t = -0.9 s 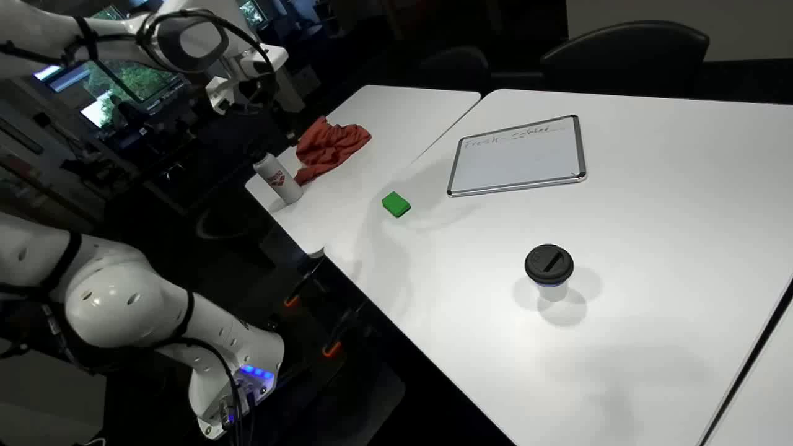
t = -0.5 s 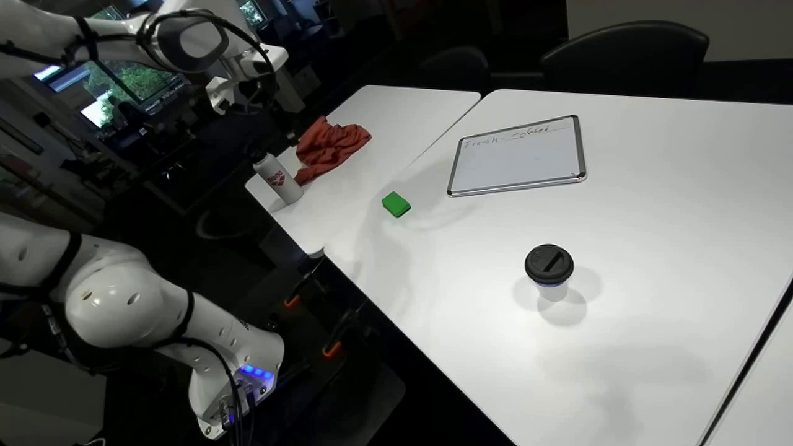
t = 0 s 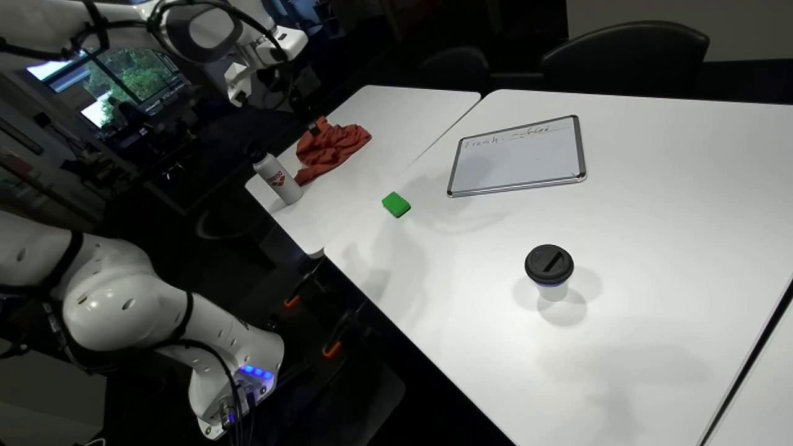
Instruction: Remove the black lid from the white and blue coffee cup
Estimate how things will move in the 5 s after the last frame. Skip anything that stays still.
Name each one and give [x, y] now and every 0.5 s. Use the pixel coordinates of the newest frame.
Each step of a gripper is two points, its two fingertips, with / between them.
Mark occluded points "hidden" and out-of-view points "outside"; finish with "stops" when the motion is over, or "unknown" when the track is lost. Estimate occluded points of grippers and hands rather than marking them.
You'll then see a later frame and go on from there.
gripper: [319, 133]/[309, 117] [373, 125]/[364, 102] [438, 166]/[431, 137] [474, 215]/[470, 177] [482, 216]/[476, 180] [517, 237]/[500, 200] [546, 265]/[525, 228] [553, 269]/[531, 233] [550, 268]/[528, 233] [550, 273]/[529, 239] [559, 275]/[537, 241]

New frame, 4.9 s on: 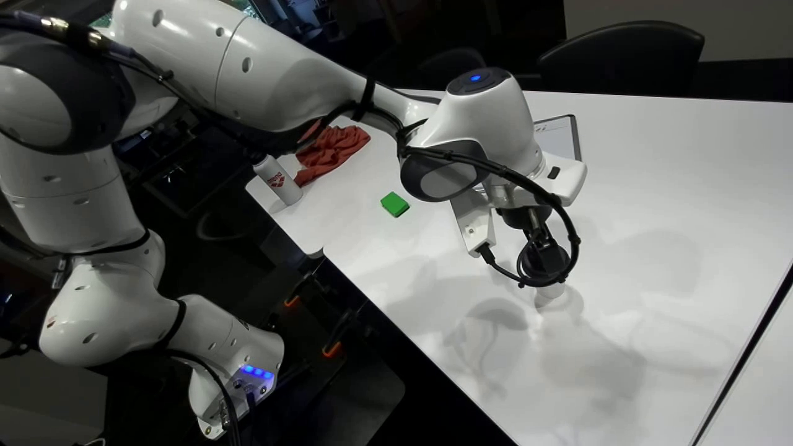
black cup lid: [546, 261] [546, 263] [548, 249] [549, 234] [550, 219] [506, 208] [461, 196] [448, 224] [446, 243] stops
gripper: [557, 275]/[535, 240] [563, 276]/[541, 244] [562, 270]/[547, 248] [567, 267]/[549, 241] [567, 232]/[547, 210] [519, 202]/[497, 191] [478, 200]/[455, 198] [463, 223]/[437, 224] [463, 243]/[436, 244] [463, 224]/[431, 224] [459, 186]/[426, 183]

